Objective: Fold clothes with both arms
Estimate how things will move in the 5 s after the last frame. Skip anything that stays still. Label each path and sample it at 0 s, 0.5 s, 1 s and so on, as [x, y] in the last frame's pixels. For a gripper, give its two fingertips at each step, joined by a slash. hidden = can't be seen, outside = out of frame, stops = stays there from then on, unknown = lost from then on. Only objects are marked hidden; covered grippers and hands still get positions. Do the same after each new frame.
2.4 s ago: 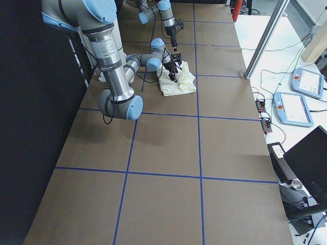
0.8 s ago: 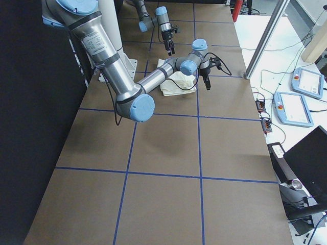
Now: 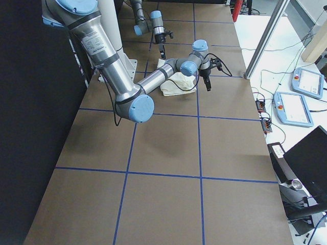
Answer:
robot's left gripper: [165, 60]/[164, 59] [162, 63]/[162, 63] [161, 65]/[162, 65] [161, 65]/[162, 65] [168, 60]/[168, 60] [174, 60]/[174, 60] [174, 63]/[175, 64] stops

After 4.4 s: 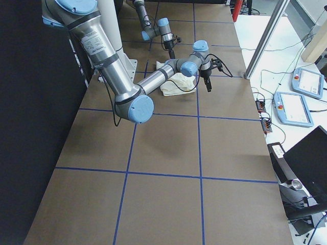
robot's left gripper: [174, 64]/[175, 65] [175, 64]/[175, 64] [180, 60]/[180, 60] [183, 57]/[184, 58] [188, 55]/[190, 56] [190, 51]/[190, 53] [196, 26]/[193, 32] outside/[198, 5] outside outside outside
robot's right gripper: [206, 82]/[209, 91] [206, 82]/[209, 91] [206, 82]/[209, 91] [206, 82]/[209, 92] [206, 82]/[210, 91] [213, 82]/[216, 93] [224, 100]/[231, 112] [218, 132]/[225, 148] [194, 162]/[197, 181] [183, 166]/[183, 185] [183, 160]/[183, 179]

